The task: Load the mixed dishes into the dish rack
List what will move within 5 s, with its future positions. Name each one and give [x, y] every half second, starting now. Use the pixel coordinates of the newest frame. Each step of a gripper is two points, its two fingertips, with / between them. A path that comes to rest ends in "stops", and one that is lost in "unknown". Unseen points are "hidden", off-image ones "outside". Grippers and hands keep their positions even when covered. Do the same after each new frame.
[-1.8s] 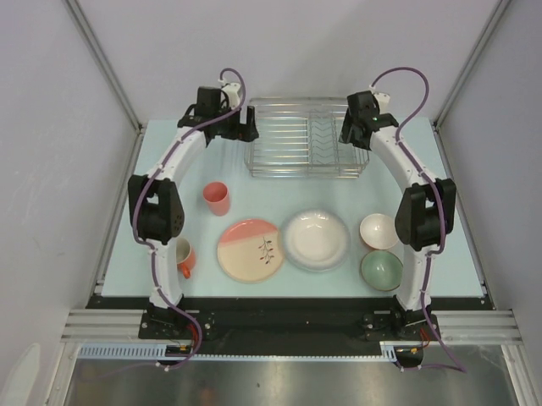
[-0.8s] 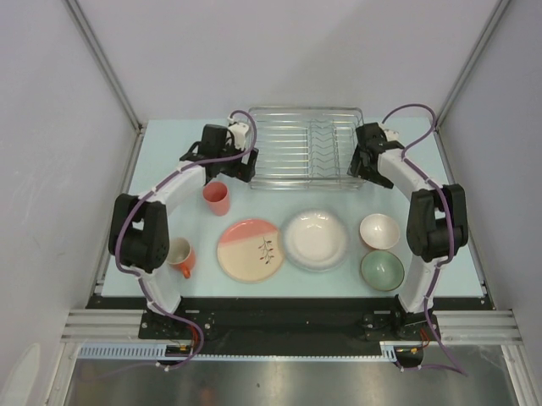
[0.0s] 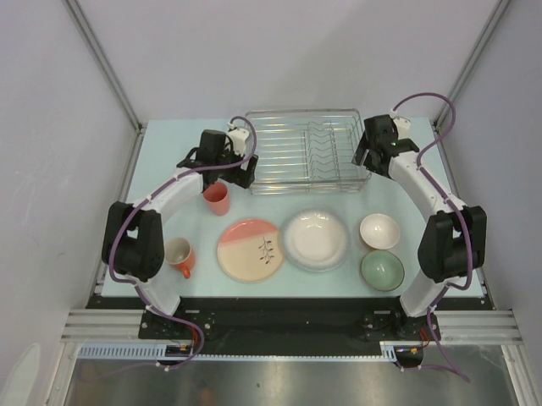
orange and white bowl: [379, 232] [379, 232] [379, 232] [379, 232] [379, 230] [380, 216] [372, 168] [355, 123] [347, 118] [345, 129] [353, 131]
robot's left gripper: [231, 168]/[254, 179] [232, 133]/[257, 143] [234, 133]/[258, 143] [233, 134]/[258, 144] [232, 136]/[257, 147] [232, 136]/[257, 146] [232, 137]/[256, 147] [228, 143]/[251, 150] [221, 142]/[243, 147] stops
robot's right gripper: [363, 163]/[391, 174] [385, 194]/[412, 212] [387, 231]/[410, 251] [389, 234]/[407, 254] [388, 233]/[396, 241] [396, 229]/[397, 230] [415, 182]/[417, 183] [364, 123]/[365, 122] [359, 107]/[360, 106] [357, 126]/[358, 125] [365, 127]/[366, 126]

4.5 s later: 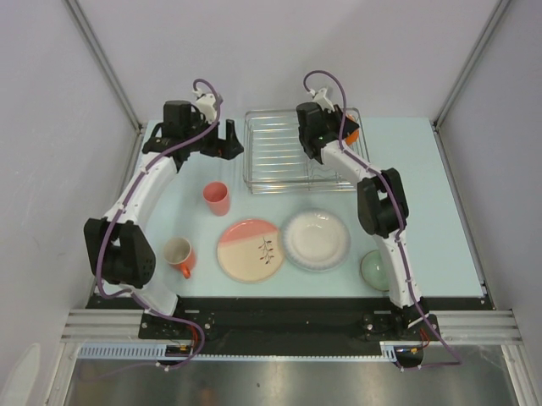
orange and white bowl: [346, 129] [354, 131] [348, 140] [345, 145] stops
green bowl: [382, 270] [382, 270] [382, 270] [382, 270] [382, 270] [382, 270] [382, 270] [382, 270] [385, 257] [388, 235] [388, 224]
robot's left gripper: [219, 143]/[242, 148] [218, 144]/[241, 150] [217, 145]/[240, 150] [216, 147]/[239, 152] [217, 148]/[240, 153] [221, 150]/[243, 155] [221, 149]/[243, 154] [223, 149]/[244, 154] [225, 153]/[246, 161] stops
robot's right gripper: [358, 126]/[359, 125] [365, 127]/[366, 126] [355, 136]/[356, 135] [346, 143]/[358, 139] [357, 138]/[377, 139] [376, 227]/[399, 236] [361, 253]/[382, 264] [356, 253]/[373, 263] [377, 234]/[390, 245] [371, 214]/[383, 225] [366, 199]/[381, 212]

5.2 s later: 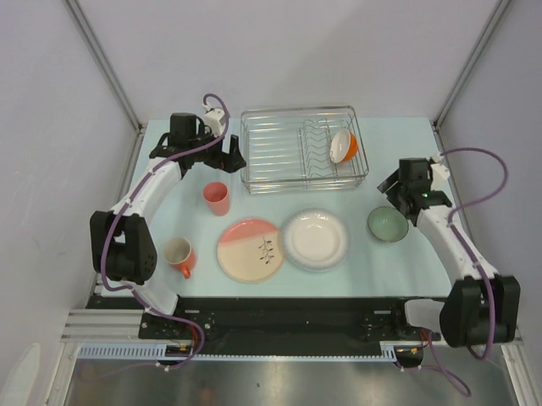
robot's left gripper: [225, 155]/[246, 163] [225, 155]/[246, 163] [226, 156]/[246, 164] [228, 161]/[248, 168] [228, 164]/[248, 171] [236, 159]/[255, 166] [237, 160]/[257, 166] [236, 160]/[256, 167] [235, 163]/[255, 171] stops
robot's right gripper: [384, 188]/[401, 205] [403, 215]/[419, 233] [396, 229]/[407, 240] [396, 236]/[402, 243] [412, 228]/[413, 229] [397, 172]/[399, 172] [380, 150]/[382, 150] [368, 153]/[369, 153] [365, 157]/[366, 157] [359, 167]/[361, 167] [355, 176]/[368, 174]

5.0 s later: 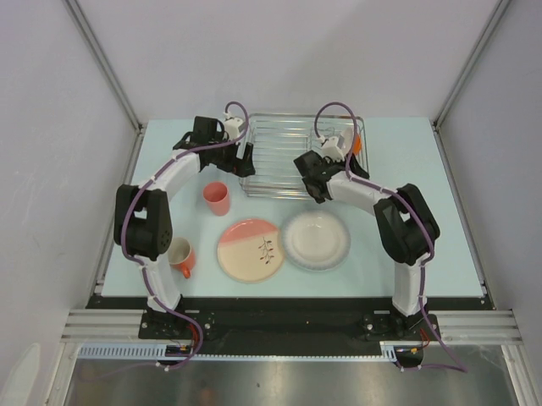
white deep plate: [316, 240] [316, 240] [316, 240] [316, 240] [316, 240] [308, 239] [309, 242] [321, 256] [328, 208] [331, 156] [321, 113]
robot's left gripper: [235, 164]/[254, 172] [234, 164]/[254, 172] [233, 164]/[253, 174] [242, 178]/[259, 194] [242, 179]/[258, 196] [242, 179]/[257, 196] [242, 175]/[258, 192] [241, 174]/[257, 191] [237, 162]/[255, 176] [233, 155]/[252, 164] [234, 160]/[253, 167]
robot's right gripper: [355, 176]/[368, 174] [365, 163]/[387, 168] [362, 212]/[384, 220] [337, 239]/[354, 248] [328, 238]/[340, 245] [325, 241]/[330, 244] [328, 245]/[330, 246] [342, 257]/[344, 258] [351, 203]/[354, 203] [354, 147]/[358, 147] [333, 98]/[336, 96]

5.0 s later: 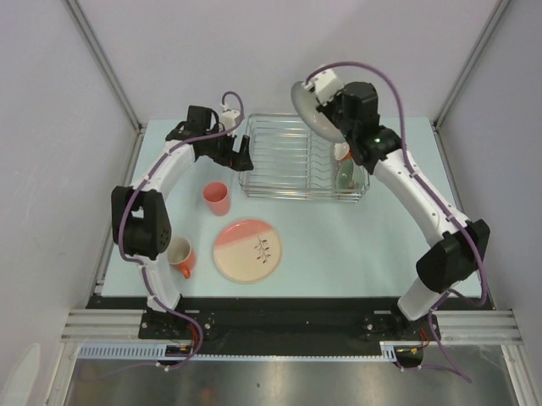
white deep plate: [321, 113] hidden hidden hidden hidden hidden hidden hidden hidden hidden [324, 128]
robot's left gripper: [234, 159]/[253, 167] [235, 159]/[254, 167] [236, 160]/[255, 167] [237, 162]/[255, 169] [237, 166]/[254, 173] [235, 166]/[252, 173] [232, 159]/[250, 168] [232, 162]/[249, 171] [233, 163]/[250, 171] [233, 164]/[250, 173] [234, 171]/[250, 182]
robot's right gripper: [336, 100]/[338, 98] [333, 105]/[334, 102] [328, 107]/[328, 104] [324, 111]/[324, 108] [326, 117]/[326, 113] [325, 125]/[333, 100] [318, 120]/[331, 94] [325, 124]/[343, 98] [333, 142]/[352, 119] [332, 138]/[352, 118] [332, 126]/[353, 108]

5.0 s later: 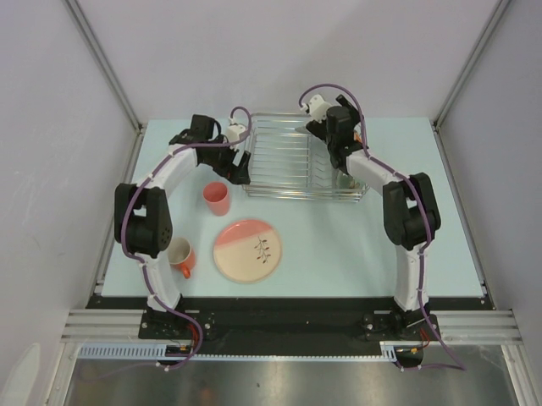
pink and cream plate: [247, 250] [247, 250] [247, 250] [247, 250] [247, 250] [247, 250] [247, 250] [247, 250] [252, 254] [261, 261] [265, 265]
robot's left gripper: [234, 171]/[250, 182] [234, 170]/[250, 182] [234, 171]/[250, 183] [234, 171]/[250, 183] [228, 171]/[245, 185] [214, 163]/[232, 183] [209, 217]/[222, 239] [211, 233]/[222, 253] [216, 235]/[226, 252] [231, 245]/[235, 251] [242, 249]/[242, 249]
robot's right gripper: [332, 126]/[353, 108] [331, 115]/[354, 99] [334, 112]/[357, 96] [326, 128]/[348, 112] [313, 132]/[343, 121] [298, 223]/[327, 213] [289, 248]/[310, 244] [278, 248]/[296, 244] stops

